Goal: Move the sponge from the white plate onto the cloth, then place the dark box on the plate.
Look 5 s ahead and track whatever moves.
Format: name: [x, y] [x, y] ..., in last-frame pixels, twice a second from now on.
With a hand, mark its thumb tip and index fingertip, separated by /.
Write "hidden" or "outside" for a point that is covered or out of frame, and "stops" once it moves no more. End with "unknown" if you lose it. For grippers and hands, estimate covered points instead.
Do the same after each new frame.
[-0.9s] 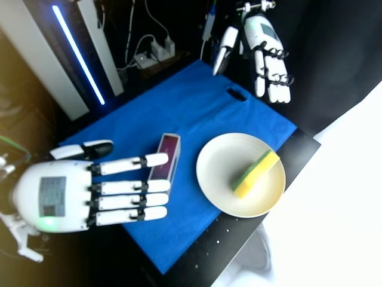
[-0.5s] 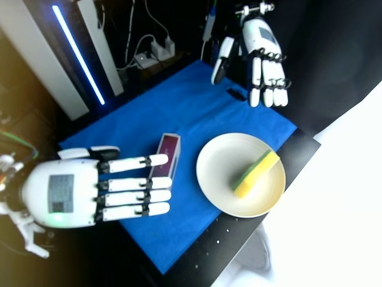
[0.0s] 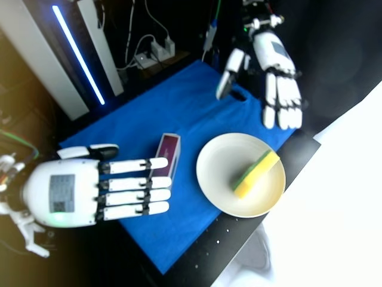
yellow and green sponge: [256, 173] [256, 173] [256, 173] [240, 145] [225, 117] [209, 89] [197, 91] [185, 92] stops
left robot hand: [117, 150]/[167, 162] [120, 151]/[169, 161] [122, 152]/[172, 159] [123, 148]/[173, 155] [124, 144]/[173, 151] [125, 140]/[174, 147] [126, 135]/[180, 142] [128, 130]/[185, 138] [144, 125]/[203, 127] [148, 155]/[207, 151] [150, 163]/[187, 162]
right robot hand: [219, 99]/[269, 127] [235, 128]/[277, 155] [251, 158]/[285, 182] [239, 130]/[263, 152] [227, 103]/[242, 121] [215, 75]/[221, 90] [198, 77]/[215, 101] [182, 78]/[208, 111] [182, 71]/[228, 97] [186, 73]/[231, 93] [185, 75]/[230, 94]

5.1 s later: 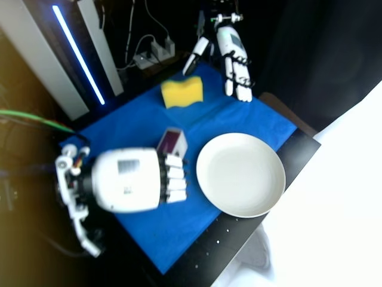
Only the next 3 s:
dark purple box: [167, 158] [191, 160] [215, 161] [239, 163] [239, 165] [239, 168] [239, 171]
left robot hand: [151, 163]/[181, 163] [176, 163]/[207, 164] [200, 163]/[233, 166] [225, 164]/[258, 168] [183, 138]/[218, 140] [141, 112]/[177, 113] [99, 85]/[136, 85]
right robot hand: [184, 75]/[229, 94] [182, 75]/[226, 95] [179, 76]/[222, 96] [176, 77]/[219, 96] [181, 63]/[236, 83] [187, 50]/[253, 70] [192, 37]/[270, 57]

